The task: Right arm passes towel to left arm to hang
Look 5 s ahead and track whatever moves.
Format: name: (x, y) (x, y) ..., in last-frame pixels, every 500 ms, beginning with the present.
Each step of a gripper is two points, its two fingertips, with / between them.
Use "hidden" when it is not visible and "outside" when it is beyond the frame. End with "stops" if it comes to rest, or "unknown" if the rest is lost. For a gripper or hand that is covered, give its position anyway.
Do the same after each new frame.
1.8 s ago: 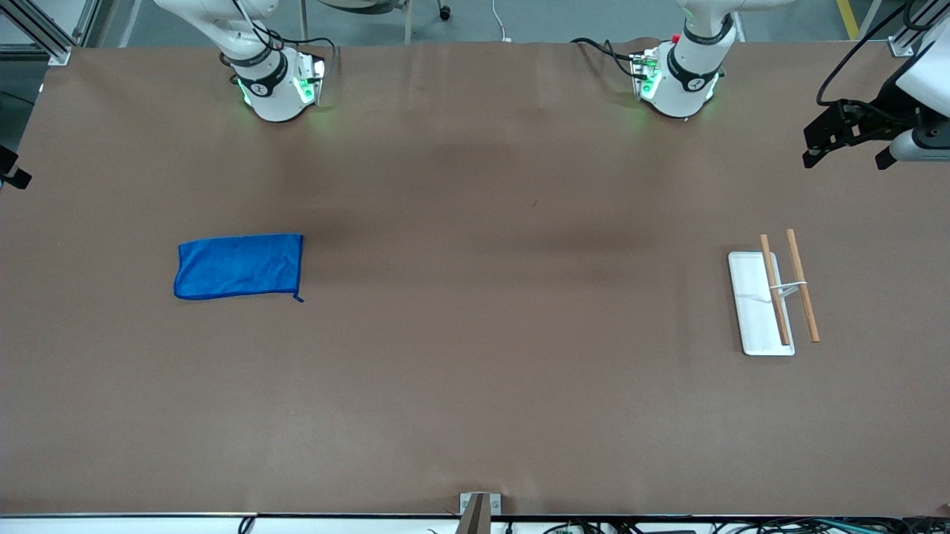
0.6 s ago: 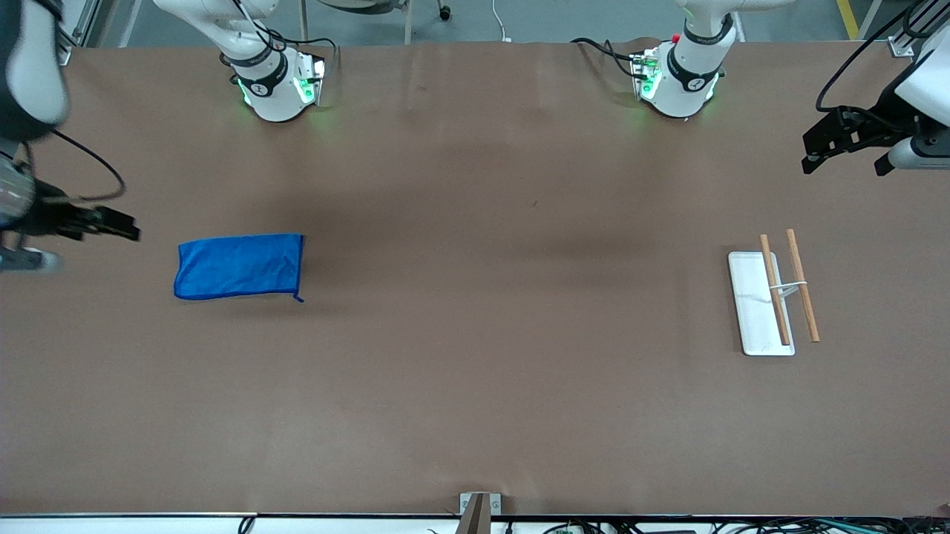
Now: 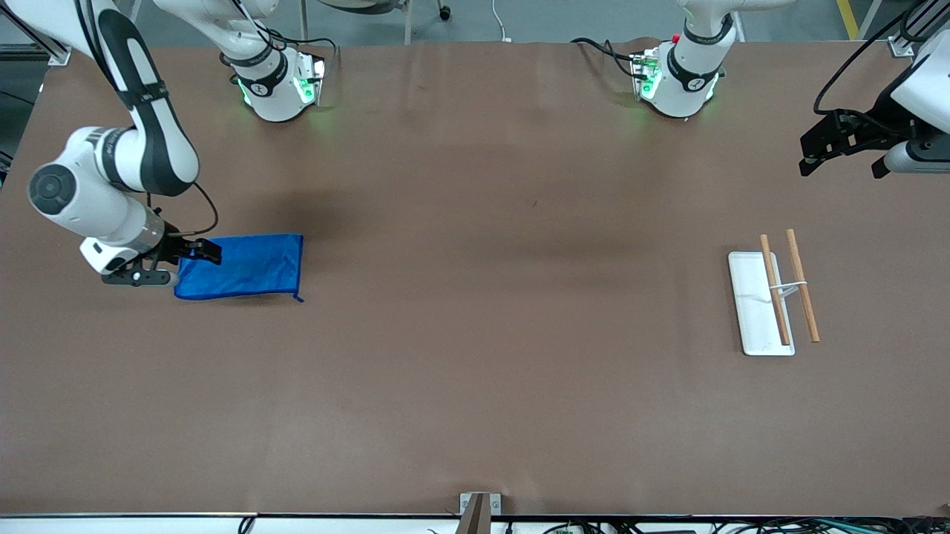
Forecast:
blue towel: (240, 266) (240, 266) (240, 266) (242, 266) (249, 265) (329, 263) (409, 260) (481, 249) (536, 222) (567, 210) (571, 217)
robot's left gripper: (804, 171)/(870, 173) (804, 172)/(870, 174) (801, 176)/(867, 178) (793, 181)/(857, 184) (753, 207)/(812, 213) (666, 225)/(702, 234) (621, 230)/(638, 244) (597, 242)/(595, 258) (574, 244)/(561, 253) (578, 234)/(563, 237) (582, 236)/(573, 236)
robot's right gripper: (176, 260)/(216, 261) (186, 268)/(222, 267) (200, 270)/(234, 269) (214, 268)/(233, 268) (212, 259)/(213, 259) (257, 262)/(259, 262) (374, 256)/(376, 256) (499, 230)/(500, 230) (554, 197)/(555, 197) (565, 202)/(566, 202) (566, 203)/(567, 203)

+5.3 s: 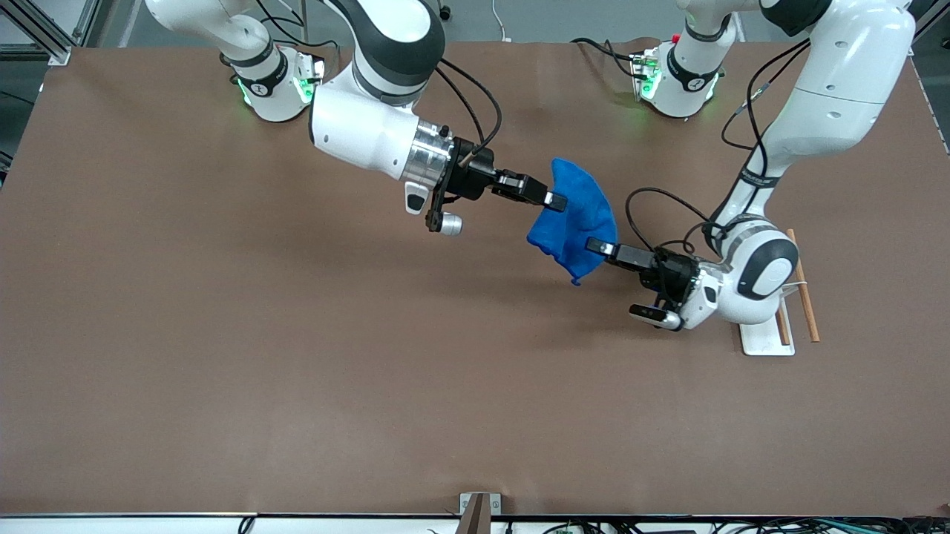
blue towel: (574, 221) (661, 256) (728, 279) (756, 278) (778, 277) (783, 276) (786, 277) (783, 279) (781, 282) (777, 281) (773, 280)
robot's left gripper: (588, 243)/(587, 243) (657, 254)/(657, 254) (737, 258)/(737, 258) (790, 258)/(791, 257) (800, 268)/(800, 267) (809, 275)/(810, 275) (845, 276)/(845, 275) (861, 279)/(862, 278) (850, 283)/(854, 279) (855, 286)/(871, 274) (862, 306)/(897, 289)
robot's right gripper: (565, 204)/(566, 204) (536, 226)/(548, 227) (412, 261)/(443, 261) (243, 278)/(283, 284) (79, 225)/(128, 236) outside/(30, 194) outside/(34, 193) outside/(36, 184) stops

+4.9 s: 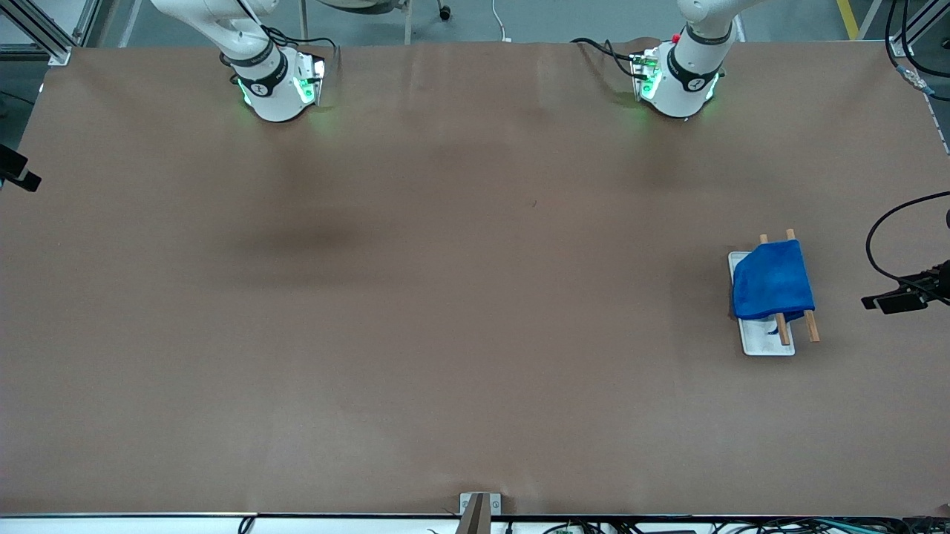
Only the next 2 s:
robot's left gripper: (866, 304)/(898, 285) (852, 299)/(897, 287) (826, 260)/(883, 255) (792, 192)/(856, 191) (789, 163)/(855, 163)

